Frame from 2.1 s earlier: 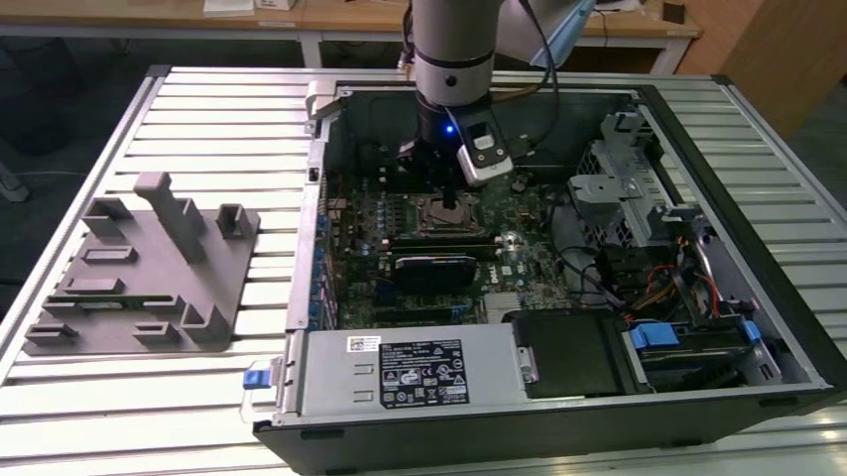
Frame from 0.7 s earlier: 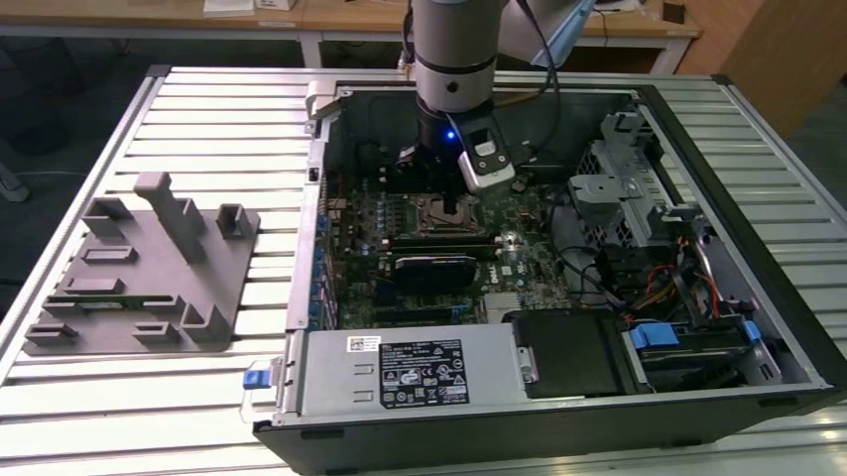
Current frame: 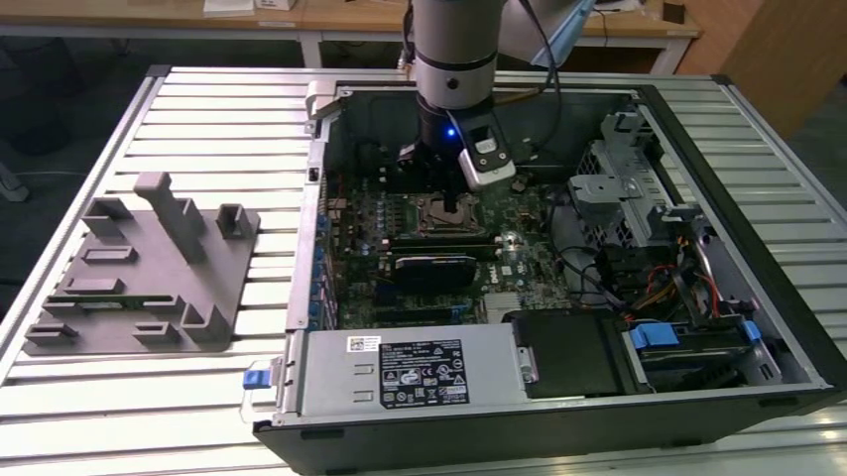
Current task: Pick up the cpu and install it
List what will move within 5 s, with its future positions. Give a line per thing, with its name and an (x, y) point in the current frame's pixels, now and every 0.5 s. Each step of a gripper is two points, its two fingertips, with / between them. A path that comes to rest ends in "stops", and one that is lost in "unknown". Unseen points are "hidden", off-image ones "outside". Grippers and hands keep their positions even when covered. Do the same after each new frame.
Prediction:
gripper: (450, 207)/(449, 207) (450, 205)/(450, 205) (450, 206)/(450, 206) (450, 207)/(450, 207) (451, 209)/(450, 209) (451, 212)/(451, 212) (451, 215)/(451, 215) (452, 218)/(451, 218) (452, 220)/(452, 220) (452, 220)/(451, 220) (441, 222)/(440, 221)

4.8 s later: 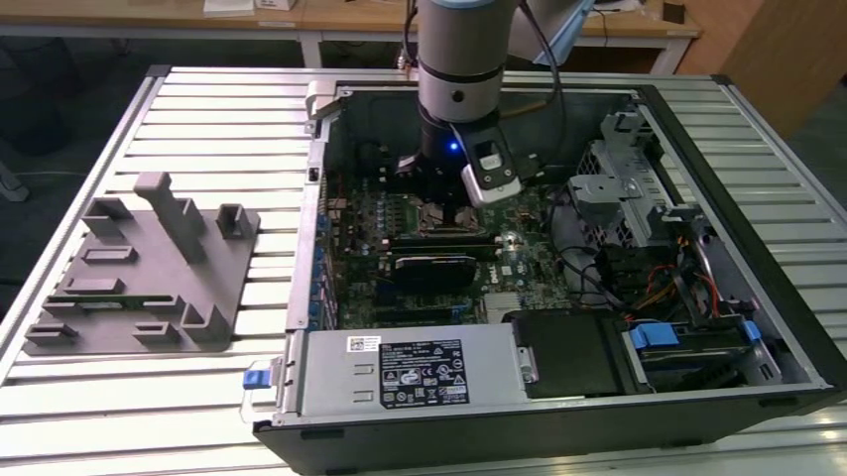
gripper: (448, 221)/(447, 221) (438, 222)/(438, 222) (439, 223)/(438, 222) (439, 224)/(438, 224) (439, 226)/(438, 226) (439, 226)/(438, 226) (439, 225)/(438, 225) (438, 225)/(438, 225) (437, 227)/(437, 227) (435, 229)/(434, 229) (431, 232)/(430, 232)

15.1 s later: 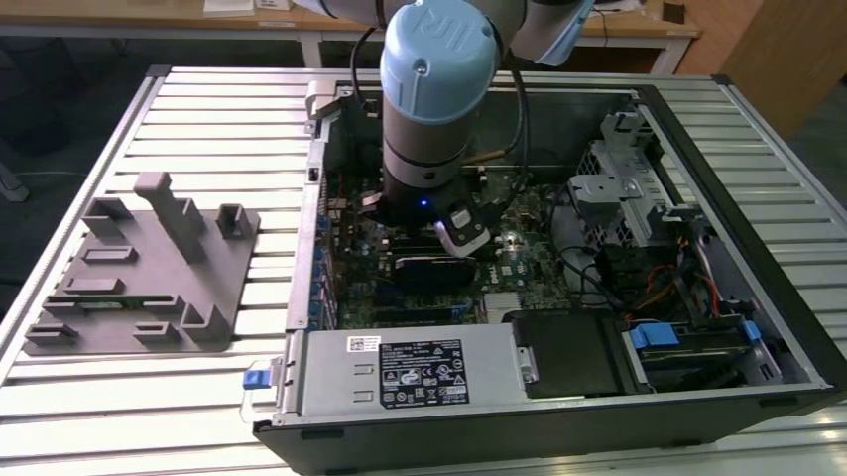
gripper: (411, 230)/(410, 230) (411, 230)/(410, 230) (411, 228)/(411, 228) (411, 224)/(411, 224) (411, 220)/(411, 220) (412, 219)/(412, 219) (414, 222)/(414, 222) (419, 224)/(419, 224) (426, 225)/(426, 225) (430, 224)/(430, 224) (433, 222)/(432, 222)

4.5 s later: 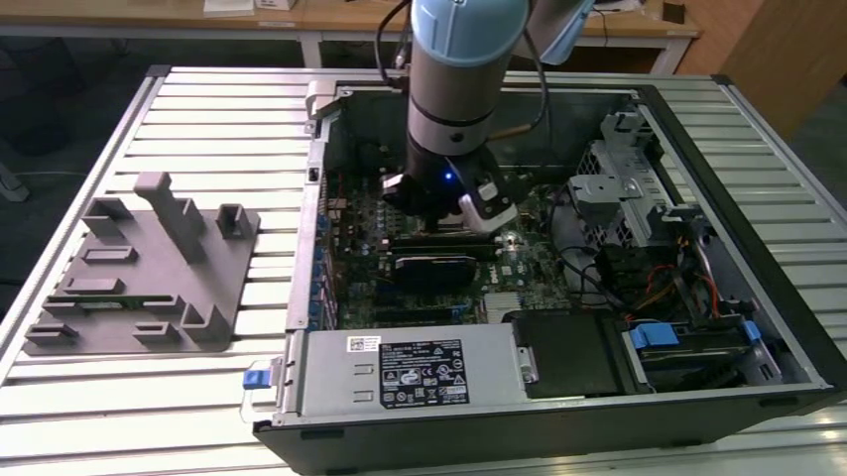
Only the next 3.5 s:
gripper: (430, 224)/(430, 224) (433, 222)/(432, 222) (436, 220)/(436, 220) (441, 218)/(441, 219) (447, 217)/(446, 217) (450, 215)/(449, 215) stops

